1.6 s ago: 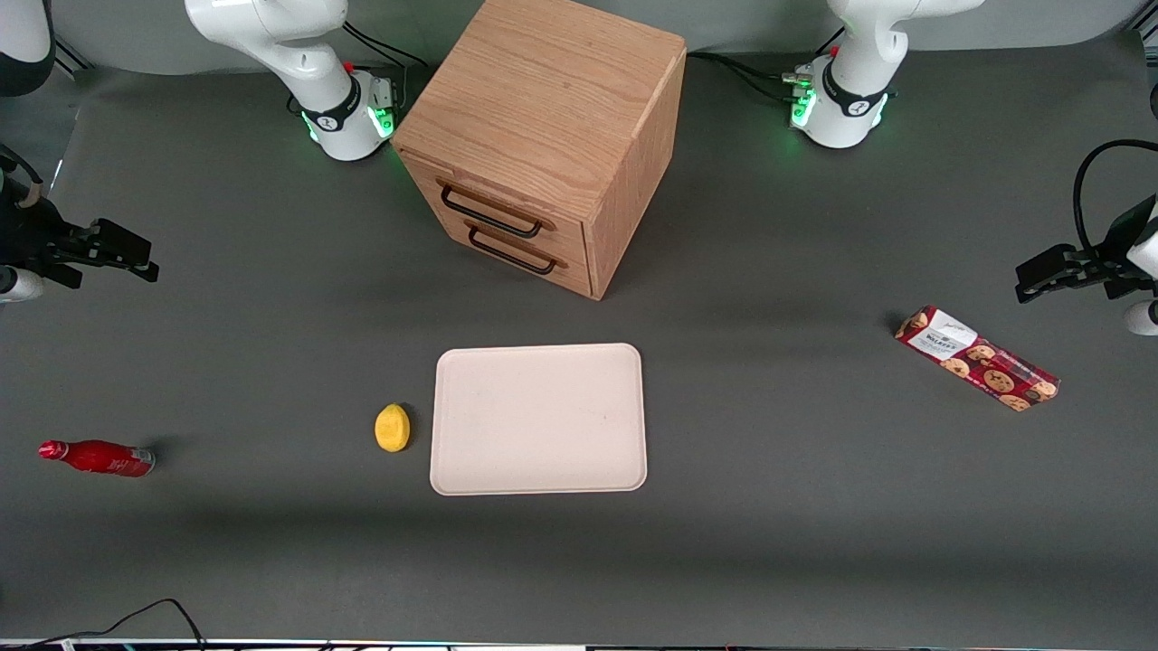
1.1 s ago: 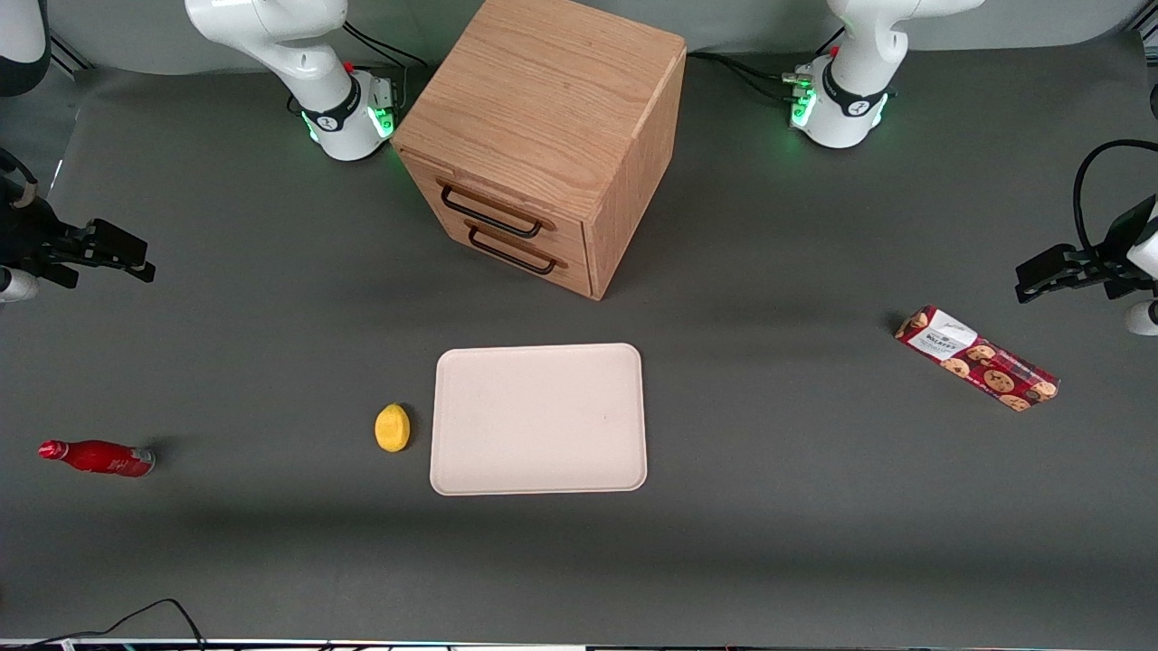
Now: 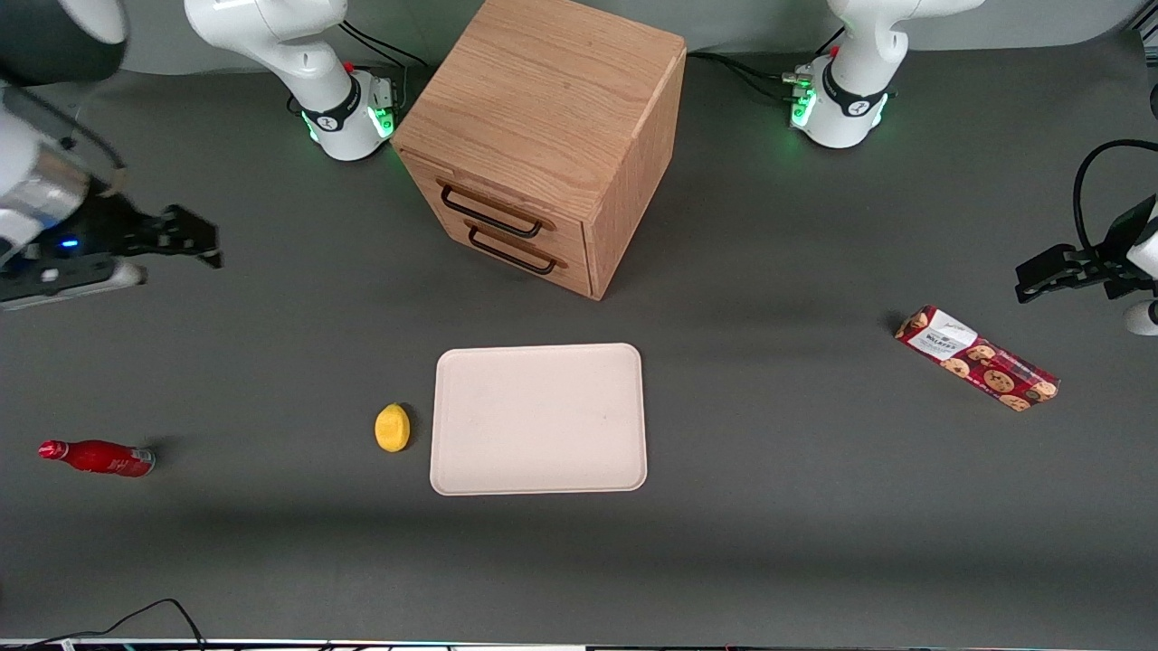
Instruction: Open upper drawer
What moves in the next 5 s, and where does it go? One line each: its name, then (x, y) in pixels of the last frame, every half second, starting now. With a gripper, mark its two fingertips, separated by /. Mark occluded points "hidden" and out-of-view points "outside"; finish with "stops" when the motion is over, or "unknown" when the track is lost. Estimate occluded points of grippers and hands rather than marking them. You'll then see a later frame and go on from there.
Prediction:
gripper: (148, 278)/(218, 262) (290, 238)/(353, 205) (400, 202)/(451, 159) (427, 201)/(475, 157) (431, 241)/(474, 199) (445, 251)/(485, 210) (452, 247)/(486, 204) (456, 250)/(489, 207) (460, 255)/(492, 213) (460, 255)/(492, 214) (450, 268)/(482, 227)

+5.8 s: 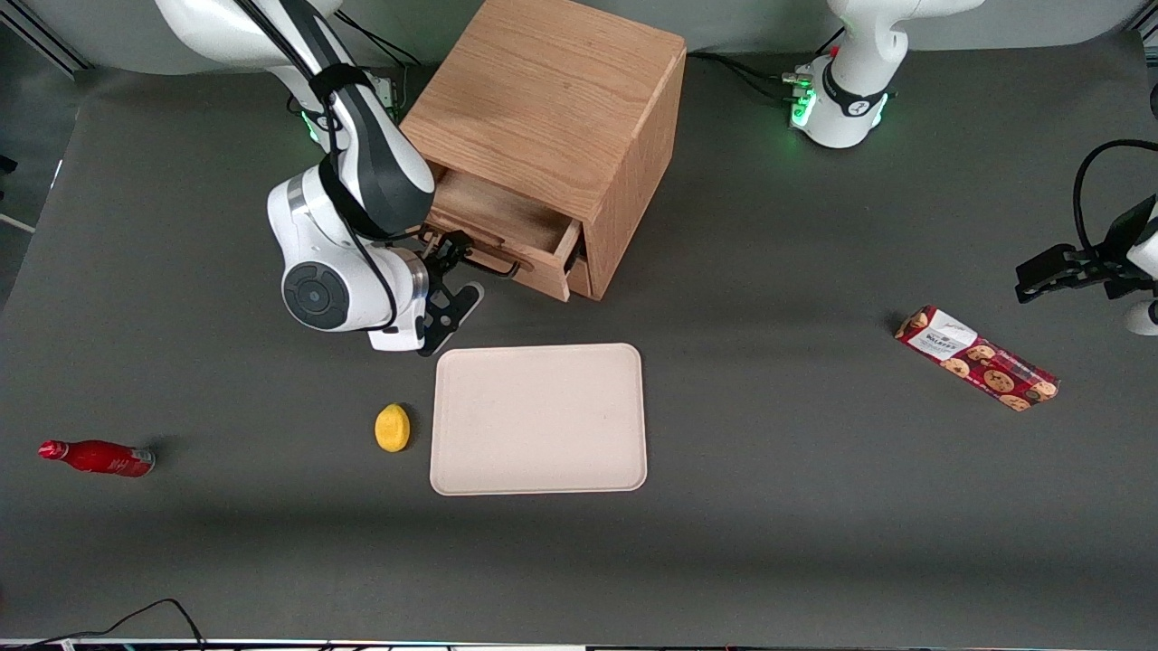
wooden upper drawer with black handle: (512, 177) (506, 190) (499, 202) (494, 214) (490, 221) (487, 227) (483, 233) (481, 237) (480, 240) (474, 250) (471, 256)
gripper: (434, 291)/(466, 251) (429, 307)/(461, 266) (422, 320)/(453, 279) (414, 330)/(444, 289) (407, 336)/(436, 295) (393, 346)/(422, 304) (386, 352)/(415, 309) (393, 359)/(419, 314) (404, 371)/(428, 323) (405, 384)/(427, 335) (402, 392)/(423, 342)

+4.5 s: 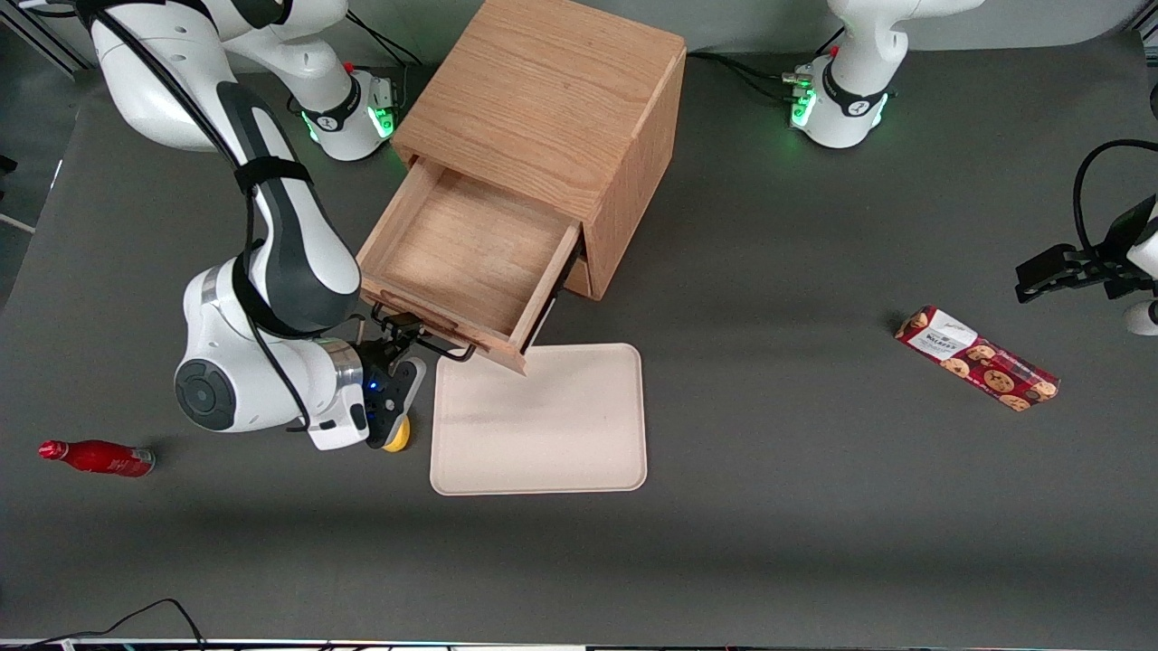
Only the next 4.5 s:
wooden upper drawer with black handle: (474, 250) (471, 256) (467, 264) (463, 271) stops
gripper: (405, 384)/(427, 335) (402, 392)/(423, 341) (395, 402)/(416, 351) (393, 409)/(413, 358) (392, 412)/(411, 362) (391, 413)/(410, 362) (386, 419)/(406, 366) (357, 418)/(383, 361) (286, 343)/(337, 297) (188, 285)/(255, 266)

